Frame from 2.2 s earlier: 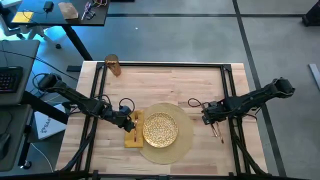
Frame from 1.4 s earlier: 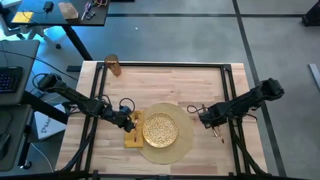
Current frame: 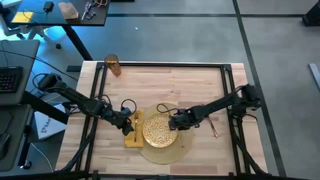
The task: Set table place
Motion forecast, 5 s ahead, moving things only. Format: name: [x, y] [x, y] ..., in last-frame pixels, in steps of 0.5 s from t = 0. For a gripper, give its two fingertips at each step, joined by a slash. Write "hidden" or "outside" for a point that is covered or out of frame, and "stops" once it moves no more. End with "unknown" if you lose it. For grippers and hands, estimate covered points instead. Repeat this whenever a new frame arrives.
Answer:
copper table knife: [210, 120] [210, 120] [210, 120] [210, 120] [210, 120] [210, 120] [210, 120] [208, 121] [205, 127] [202, 132] [195, 130]
right gripper: [178, 127]/[181, 126] [178, 128]/[181, 127] [177, 127]/[182, 127] [195, 130]/[201, 128] [211, 132]/[217, 130] [214, 132]/[219, 129] [212, 128]/[216, 125] [210, 126]/[212, 125] [206, 130]/[209, 128] [202, 136]/[205, 134] [195, 134]/[198, 133]

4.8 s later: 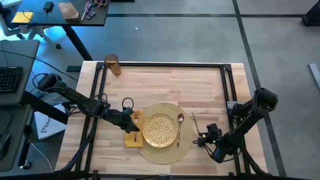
copper table knife: [198, 130] [191, 130] [189, 130] [189, 130] [189, 130] [188, 131] [188, 131] [187, 132] [186, 132] stops
left gripper: [138, 132]/[140, 130] [138, 132]/[140, 130] [138, 132]/[140, 130] [138, 132]/[140, 130] [138, 132]/[140, 130] [139, 132]/[140, 130] [139, 131]/[140, 130] [138, 128]/[140, 126] [132, 112]/[135, 108] [127, 96]/[131, 91] [118, 80]/[126, 73]
right gripper: [198, 134]/[201, 134] [190, 134]/[193, 133] [187, 132]/[190, 131] [187, 133]/[191, 132] [186, 132]/[192, 132] [186, 132]/[191, 131] [185, 131]/[191, 130] [185, 130]/[190, 129] [187, 127]/[192, 127] [190, 125]/[194, 124] [191, 123]/[195, 123]

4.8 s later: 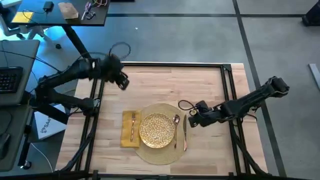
amber drinking glass: hidden [113, 65] [113, 66] [118, 74] [131, 89] [139, 98] stops
left gripper: [123, 86]/[129, 80] [113, 72]/[123, 67] [112, 71]/[121, 66] [117, 78]/[126, 73] [129, 94]/[139, 90] [137, 104]/[148, 100] [138, 105]/[151, 100] [139, 102]/[149, 98] [127, 91]/[126, 87] [122, 85]/[121, 81] [124, 88]/[122, 84]
right gripper: [191, 123]/[195, 123] [191, 124]/[195, 123] [191, 126]/[195, 125] [191, 127]/[195, 125] [190, 124]/[194, 123] [190, 123]/[194, 122] [190, 123]/[194, 122] [190, 122]/[191, 120] [205, 115]/[206, 114] [222, 102]/[223, 100] [215, 104]/[216, 102]

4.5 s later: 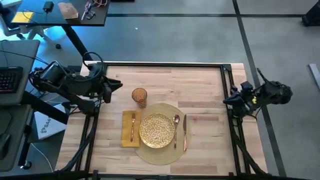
left gripper: [122, 85]/[121, 81] [124, 88]/[122, 84] [125, 91]/[124, 87] [126, 94]/[126, 91] [118, 90]/[117, 88] [122, 98]/[122, 96] [125, 105]/[125, 103] stops
right gripper: [222, 102]/[223, 100] [215, 104]/[216, 102] [209, 105]/[209, 103] [202, 106]/[202, 105] stops

